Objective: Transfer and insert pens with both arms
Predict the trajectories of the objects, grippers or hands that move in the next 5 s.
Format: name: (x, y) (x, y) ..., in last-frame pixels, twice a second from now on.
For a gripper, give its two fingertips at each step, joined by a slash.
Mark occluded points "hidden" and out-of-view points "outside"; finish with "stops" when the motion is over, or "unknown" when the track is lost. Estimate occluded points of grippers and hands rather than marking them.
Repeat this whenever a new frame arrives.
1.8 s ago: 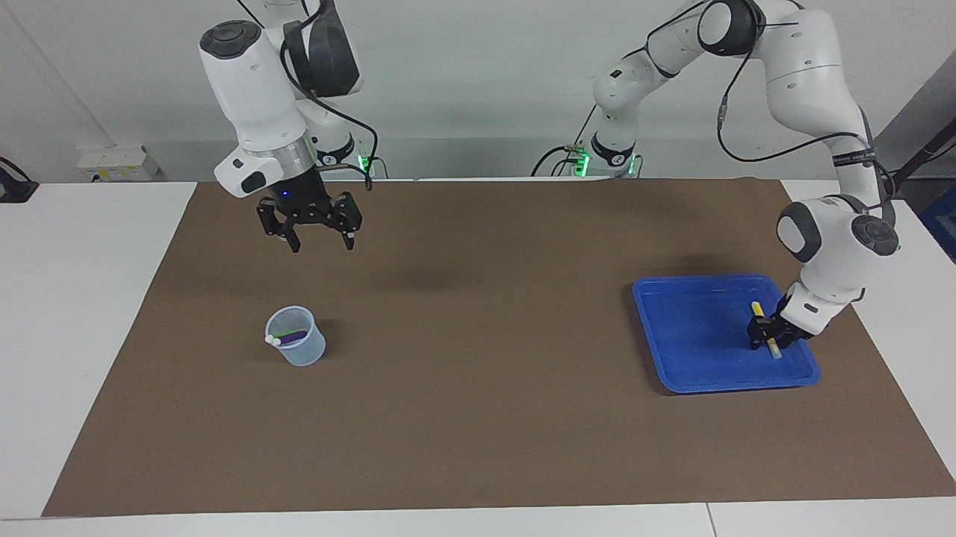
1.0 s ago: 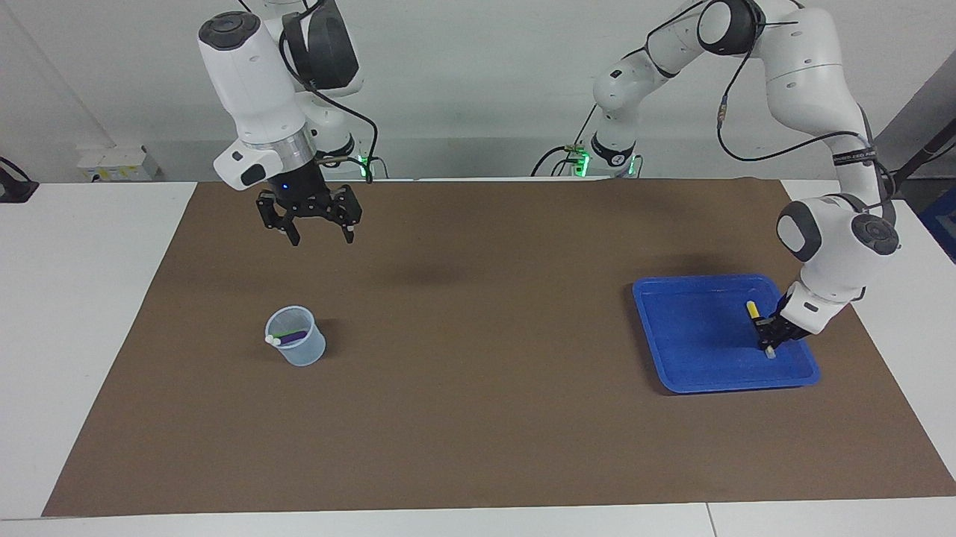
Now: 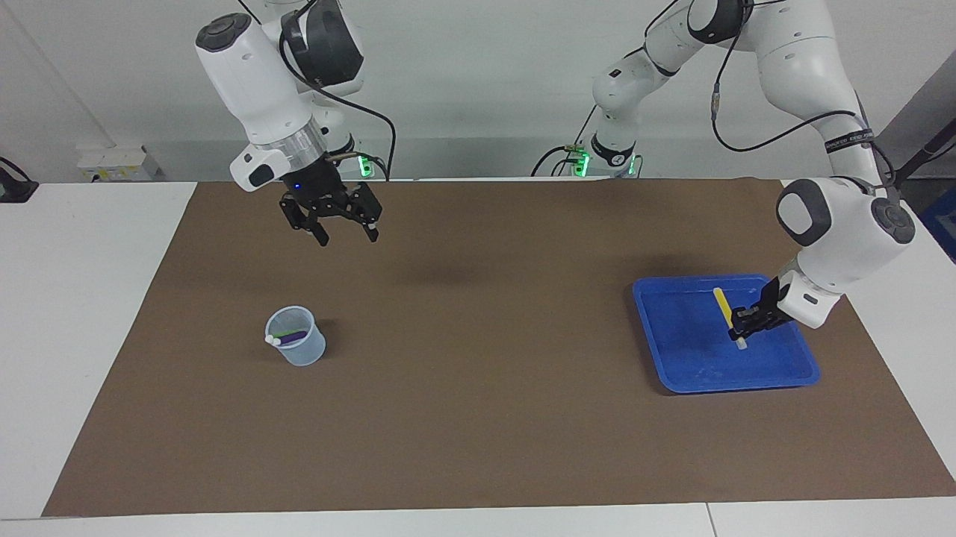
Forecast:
yellow highlighter pen: (729, 316) (692, 312) (649, 306) (566, 285) (539, 283) (518, 282) (510, 272) (504, 260) (500, 251) stops
small translucent pen cap: (741, 343) (705, 340) (664, 334) (587, 311) (563, 305) (546, 298) hidden hidden hidden hidden hidden
robot's left gripper: (735, 337)/(742, 336) (690, 333)/(696, 332) (635, 325)/(640, 322) (573, 305)/(578, 301) (540, 302)/(542, 296) (524, 294)/(524, 287) (518, 274)/(518, 267) (515, 263)/(514, 255) stops
robot's right gripper: (327, 243)/(373, 239) (348, 252)/(389, 249) (390, 272)/(422, 273) (443, 286)/(467, 291) (453, 264)/(477, 269) (440, 239)/(459, 244) (445, 256)/(461, 261) (471, 256)/(490, 258) (476, 259)/(491, 261) (480, 263)/(489, 264) (489, 258)/(498, 259)

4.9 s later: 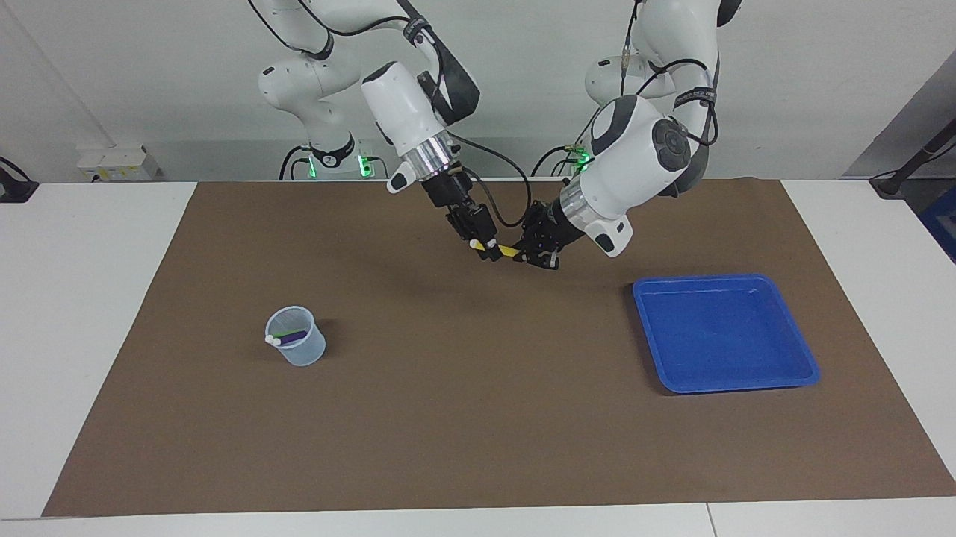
yellow highlighter pen: (499, 249) (499, 249) (499, 249) (498, 249) (495, 251) (492, 254) (489, 255) (484, 257) (473, 263) (459, 268) (448, 270)
small translucent pen cap: hidden hidden hidden (533, 304) (514, 318) stops
robot's left gripper: (517, 260)/(516, 253) (518, 261)/(517, 253) (519, 261)/(518, 253) (519, 263)/(517, 250) (523, 273)/(519, 233) (535, 275)/(534, 235) (596, 286)/(603, 250) (631, 289)/(656, 264) (658, 285)/(700, 276) (688, 282)/(739, 288) (692, 252)/(748, 256)
robot's right gripper: (488, 258)/(498, 259) (489, 259)/(496, 260) (490, 261)/(493, 261) (489, 261)/(492, 261) (486, 263)/(489, 263) (484, 264)/(487, 264) (479, 267)/(482, 268) (473, 271)/(476, 271) (465, 275)/(468, 276) (451, 280)/(454, 281) (438, 282)/(442, 283)

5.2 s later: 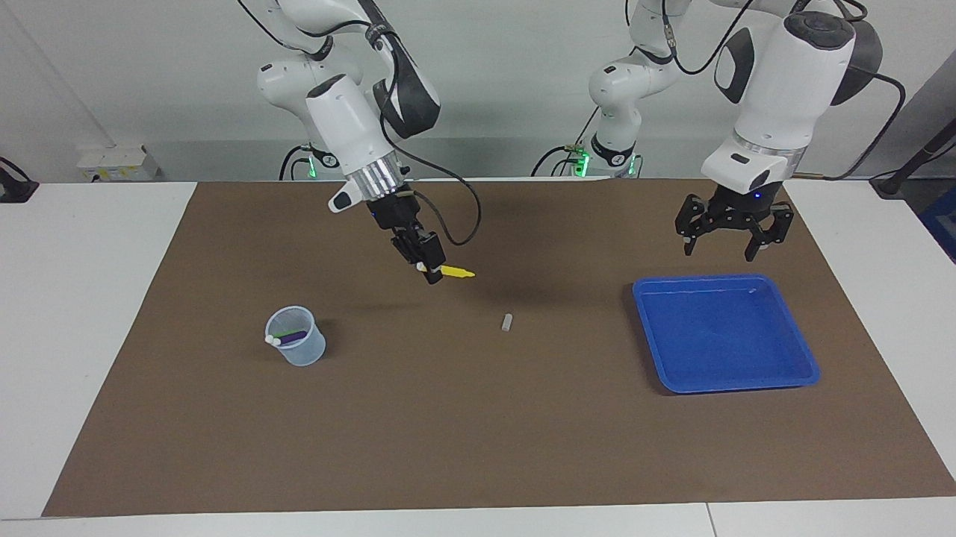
yellow highlighter pen: (445, 270) (419, 272) (402, 271) (389, 265) (372, 261) (331, 264) (286, 275) (282, 299) (283, 317) (284, 322) (285, 327)
robot's left gripper: (690, 252)/(747, 257) (690, 252)/(747, 257) (690, 242)/(744, 247) (696, 221)/(748, 223) (694, 212)/(745, 213) stops
robot's right gripper: (432, 283)/(436, 284) (410, 285)/(414, 286) (392, 284)/(397, 285) (383, 278)/(388, 278) (355, 274)/(361, 275) (306, 279)/(313, 280) (276, 286)/(284, 286) (274, 315)/(282, 315) (274, 333)/(282, 333) stops

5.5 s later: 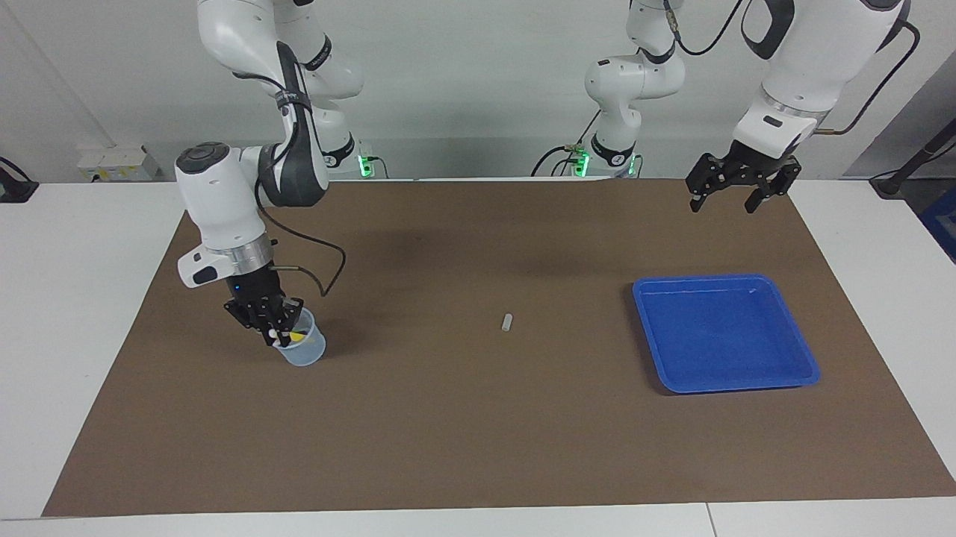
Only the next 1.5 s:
robot's right gripper: (273, 344)/(285, 345) (253, 337)/(297, 341) (243, 302)/(293, 304) (249, 235)/(301, 234)

